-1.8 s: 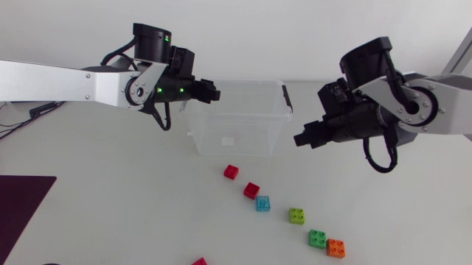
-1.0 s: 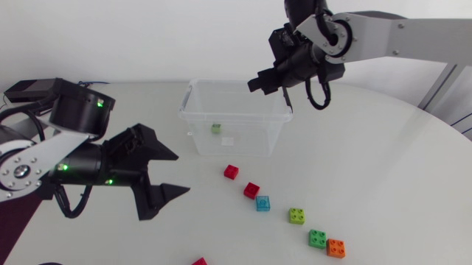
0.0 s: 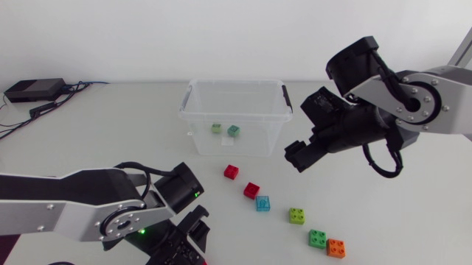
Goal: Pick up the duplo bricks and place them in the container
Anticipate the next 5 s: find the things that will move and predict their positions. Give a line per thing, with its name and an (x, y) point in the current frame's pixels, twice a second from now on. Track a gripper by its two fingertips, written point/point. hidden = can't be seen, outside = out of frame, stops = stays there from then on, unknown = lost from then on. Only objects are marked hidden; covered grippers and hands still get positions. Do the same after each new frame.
red duplo brick: (200, 264) (203, 251) (205, 218) (209, 128) (216, 131) (223, 134) stops
lime green duplo brick: (296, 216) (296, 216) (296, 216) (296, 208) (293, 170) (290, 132) (278, 121) (261, 127) (243, 132) stops
robot's left gripper: (202, 255)/outside outside (205, 212)/(200, 225) (201, 111)/(206, 123) (208, 87)/(216, 95) (195, 79)/(218, 96) (193, 169)/(193, 209) (200, 242)/outside outside outside outside
robot's right gripper: (285, 162)/(311, 144) (301, 202)/(330, 191) (288, 213)/(317, 211) (289, 220)/(309, 218) (293, 214)/(304, 212) (291, 151)/(303, 150) (267, 94)/(279, 93) (245, 96)/(266, 93) (282, 89)/(316, 86) (314, 156)/(350, 156) (320, 188)/(357, 187)

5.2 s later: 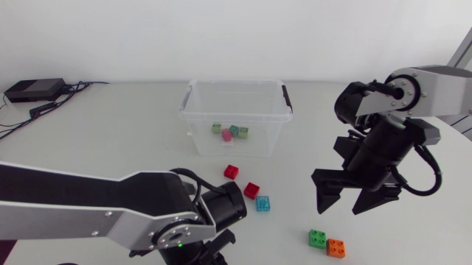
red duplo brick: hidden (220, 188) (226, 100) (217, 98) (221, 138) (221, 146) hidden hidden hidden hidden (221, 146)
orange duplo brick: (336, 248) (336, 248) (340, 243) (331, 206) (294, 131) (273, 98) (255, 139) stops
robot's left gripper: outside (230, 179)/(225, 194) (223, 76)/(229, 90) (211, 77)/(226, 96) (200, 100)/(215, 134) (216, 168)/(228, 197) (223, 163)/(241, 182) (219, 168)/(239, 181) (223, 171)/(239, 179) (223, 172)/(233, 177) (213, 159)/(223, 164)
robot's right gripper: (318, 216)/(356, 217) (329, 251)/(367, 250) (327, 255)/(357, 253) (335, 216)/(348, 214) (292, 134)/(304, 132) (262, 94)/(273, 93) (266, 85)/(300, 84) (319, 104)/(358, 105) (339, 124)/(376, 127) (343, 139)/(380, 141) (318, 198)/(350, 194)

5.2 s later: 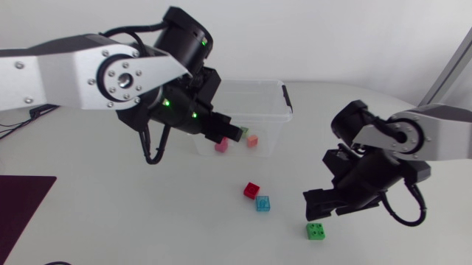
red duplo brick: hidden (224, 87) (238, 131) (242, 146) (242, 149) (242, 149) (242, 149) hidden hidden hidden hidden
green duplo brick: (316, 231) (316, 231) (323, 222) (298, 152) (276, 111) (268, 135) (263, 149) stops
red duplo brick: (251, 191) (251, 191) (251, 191) (251, 191) (251, 191) (251, 191) (252, 190) (250, 191) (247, 197) (244, 201) (243, 201)
robot's left gripper: (214, 131)/(225, 136) (215, 79)/(226, 81) (212, 94)/(235, 99) (212, 133)/(228, 162) (223, 168)/(225, 205) (246, 187)/(237, 222) (257, 188)/(247, 215) (254, 185)/(246, 208) (250, 189)/(241, 210) (247, 191)/(242, 209) (240, 188)/(246, 209)
robot's right gripper: (306, 223)/(338, 217) (304, 234)/(329, 229) (312, 226)/(323, 224) (294, 142)/(306, 141) (267, 95)/(277, 95) (282, 98)/(313, 97) (299, 145)/(330, 141) (303, 153)/(334, 147) (306, 157)/(337, 150) (309, 158)/(340, 150) (313, 161)/(344, 152)

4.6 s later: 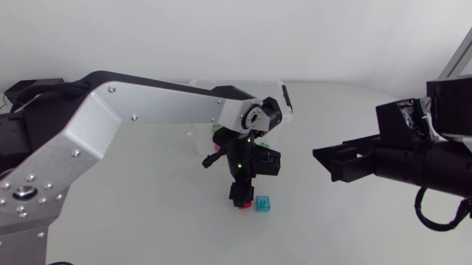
red duplo brick: (244, 202) (243, 201) (245, 184) (238, 133) (222, 92) (218, 123) stops
translucent blue duplo brick: (263, 203) (263, 203) (263, 203) (263, 203) (263, 203) (263, 203) hidden (268, 194) (263, 162) (259, 129) (256, 114)
robot's left gripper: (246, 187)/(244, 207) (240, 189)/(247, 210) (241, 201)/(243, 211) (239, 123)/(244, 133) (214, 79)/(227, 85) (162, 41)/(196, 52) (136, 59)/(174, 69) (120, 72)/(160, 83) (85, 91)/(129, 101) (68, 117)/(112, 125) (67, 137)/(110, 144)
robot's right gripper: (310, 157)/(341, 149) (314, 161)/(346, 152) (317, 167)/(349, 158) (291, 197)/(316, 178) (272, 223)/(284, 193) (270, 215)/(269, 186) (262, 216)/(260, 194) (271, 208)/(270, 196) (253, 126)/(258, 116) (247, 101)/(254, 93) (266, 80)/(292, 63)

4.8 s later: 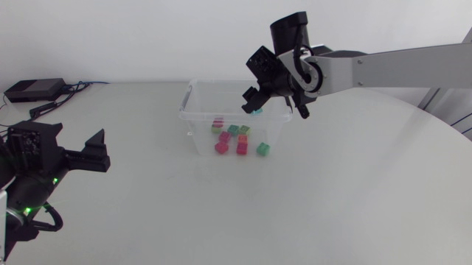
translucent blue duplo brick: (257, 110) (256, 121) (255, 132) stops
lime green duplo brick: hidden hidden hidden hidden hidden (322, 252) (264, 108) (249, 108) (257, 141) stops
robot's left gripper: (66, 127)/(109, 134) (58, 145)/(103, 151) (44, 154)/(93, 161) (45, 158)/(94, 165) stops
robot's right gripper: (248, 98)/(262, 84) (293, 97)/(325, 77) (300, 163)/(331, 143) (314, 263)/(335, 231) outside outside/(331, 256) (260, 113)/(270, 109) (244, 106)/(259, 101) (291, 92)/(325, 88) (326, 238)/(354, 219) outside/(354, 263)

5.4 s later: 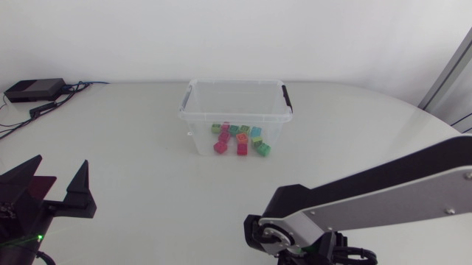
red duplo brick: hidden hidden hidden hidden hidden (278, 222) (277, 219) (276, 220) (279, 197) (259, 86) (239, 96)
robot's right gripper: outside outside outside/(348, 264) (278, 195)/(287, 183) (275, 235)/(286, 218) (264, 231)/(287, 207) (266, 238)/(285, 215) (271, 230)/(280, 216) (280, 208)/(287, 197) (254, 87)/(264, 82) (235, 96)/(249, 91)

